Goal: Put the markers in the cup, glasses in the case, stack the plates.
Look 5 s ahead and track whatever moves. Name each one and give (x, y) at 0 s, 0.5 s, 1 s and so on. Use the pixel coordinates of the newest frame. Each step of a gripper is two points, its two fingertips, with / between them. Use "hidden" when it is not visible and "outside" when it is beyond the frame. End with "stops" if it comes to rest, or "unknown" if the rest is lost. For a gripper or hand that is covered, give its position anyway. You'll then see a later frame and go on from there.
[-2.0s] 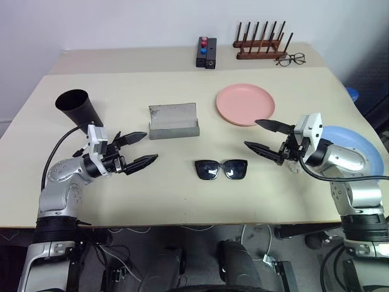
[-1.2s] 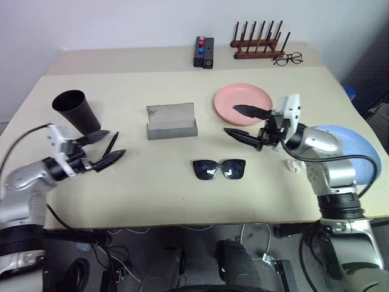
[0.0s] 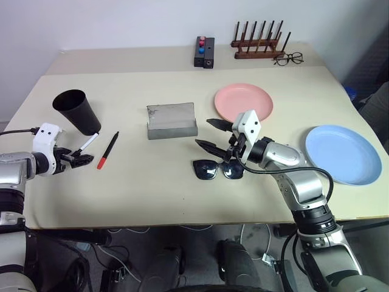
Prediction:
white marker with black cap: (85, 145) (84, 157) (69, 184) (69, 190) (69, 190) (70, 191) (75, 188) (88, 159) (89, 95) (52, 57) (58, 89)
left gripper: (72, 151)/(94, 158) (78, 166)/(80, 169) (60, 194)/(62, 197) (61, 194)/(68, 200) (64, 168)/(81, 181) (78, 175)/(89, 187) (88, 173)/(90, 176) (97, 143)/(99, 147) (90, 78)/(93, 81) (47, 40)/(51, 41) (50, 73)/(55, 74)
right gripper: (206, 120)/(195, 140) (208, 119)/(196, 139) (205, 120)/(194, 141) (204, 120)/(194, 142) (204, 122)/(194, 143) (203, 130)/(194, 152) (202, 139)/(197, 165) (205, 132)/(202, 158) (214, 108)/(207, 131) (219, 97)/(210, 117) (218, 99)/(208, 120)

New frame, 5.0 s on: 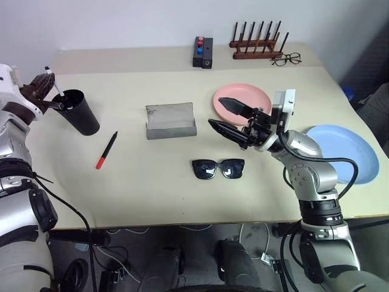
white marker with black cap: (58, 89) (71, 108) hidden hidden (74, 114) stops
black marker with red cap: (107, 150) (107, 150) (107, 150) (107, 150) (107, 150) (107, 150) (119, 145) (87, 104) (44, 64) (49, 76) (68, 97)
left gripper: (50, 73)/(55, 74) (41, 70)/(71, 74) (89, 92)/(115, 101) (107, 117)/(132, 126) (103, 131)/(128, 139) (112, 140)/(117, 142) (122, 133)/(126, 135) (85, 91)/(90, 92) (37, 51)/(41, 50) (31, 55)/(44, 54) (34, 63)/(60, 63)
right gripper: (218, 99)/(208, 120) (218, 99)/(208, 120) (218, 100)/(208, 122) (217, 103)/(207, 125) (216, 108)/(206, 128) (217, 106)/(207, 127) (216, 108)/(207, 129) (218, 110)/(208, 130) stops

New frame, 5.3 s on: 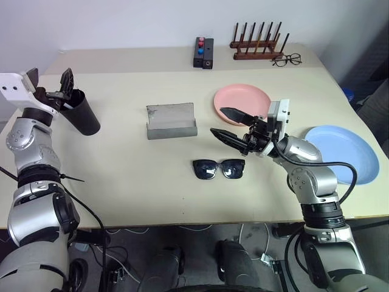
grey glasses case: (172, 122) (172, 122) (171, 122) (173, 128) (178, 139) (184, 143) (188, 143) stops
left gripper: (36, 68)/(70, 68) (114, 93)/(133, 103) (172, 121)/(179, 133) (180, 135)/(183, 139) (182, 147)/(184, 151) (187, 153)/(189, 158) (187, 146)/(190, 153) (180, 125)/(183, 140) (167, 121)/(169, 142) (156, 137)/(158, 161) (155, 141)/(158, 167)
right gripper: (220, 109)/(210, 128) (229, 108)/(218, 127) (239, 109)/(227, 127) (243, 110)/(230, 128) (242, 110)/(229, 129) (242, 111)/(229, 130) (238, 117)/(227, 136) (230, 130)/(222, 152) (220, 143)/(214, 166) (220, 153)/(216, 175) (222, 159)/(221, 173)

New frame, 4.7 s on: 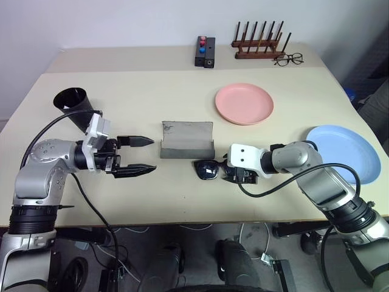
black sunglasses: (220, 169) (222, 169) (222, 169) (219, 176) (191, 123) (189, 122) (189, 135) (190, 139) (187, 141) stops
left gripper: (155, 142)/(157, 167) (155, 141)/(158, 167) (155, 141)/(158, 165) (153, 134)/(157, 159) (140, 122)/(146, 147) (136, 124)/(143, 147) (134, 126)/(142, 150) (133, 125)/(142, 148) (133, 127)/(142, 150) (133, 127)/(141, 150) (133, 99)/(143, 110)
right gripper: (223, 156)/(222, 178) (221, 161)/(221, 169) (221, 162)/(222, 167) (218, 168)/(218, 172) (194, 118)/(194, 123) (190, 117)/(191, 122) (189, 130)/(190, 135) (189, 134)/(190, 139) (187, 135)/(187, 142) (189, 131)/(187, 146) (205, 94)/(190, 113)

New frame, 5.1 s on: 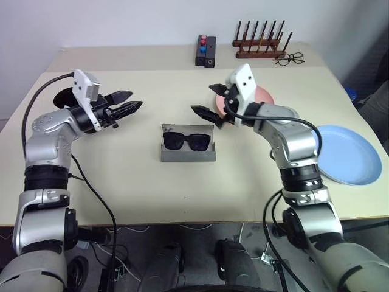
grey glasses case: (187, 144) (187, 144) (187, 145) (187, 150) (187, 152) stops
blue plate: (342, 154) (342, 154) (342, 154) (342, 154) (342, 154) (342, 154) (342, 154) (343, 154) (339, 138) (296, 83) (251, 89)
left gripper: (133, 93)/(143, 102) (171, 103)/(174, 105) (180, 116)/(183, 119) (184, 131)/(186, 134) (187, 140)/(189, 143) (193, 123)/(197, 130) (192, 108)/(195, 123) (187, 106)/(189, 128) (180, 104)/(185, 126) (162, 91)/(175, 112) (157, 96)/(170, 116)
right gripper: (208, 86)/(191, 106) (226, 113)/(213, 141) (227, 108)/(213, 136) (226, 108)/(211, 135) (225, 107)/(210, 135) (233, 104)/(217, 130) (276, 121)/(256, 143) (325, 150)/(306, 165) (320, 152)/(317, 157) (280, 100)/(277, 105) (257, 103)/(249, 113)

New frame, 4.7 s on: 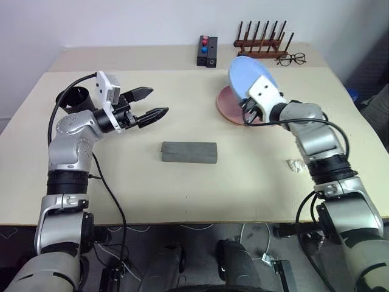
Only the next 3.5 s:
blue plate: (253, 82) (250, 94) (246, 102) (244, 102) stops
crumpled white tissue: (297, 164) (297, 164) (297, 164) (294, 162) (278, 136) (250, 103) (240, 116) (239, 117)
left gripper: (153, 89)/(169, 108) (159, 101)/(171, 120) (170, 112)/(178, 132) (179, 116)/(185, 137) (172, 109)/(181, 129) (163, 99)/(176, 118) (142, 111)/(155, 134) (132, 137)/(141, 162)
right gripper: (243, 99)/(240, 105) (266, 106)/(254, 118) (288, 130)/(270, 146) (295, 158)/(283, 169) (277, 132)/(276, 136) (255, 92)/(250, 97) (259, 82)/(242, 100) (272, 136)/(262, 165)

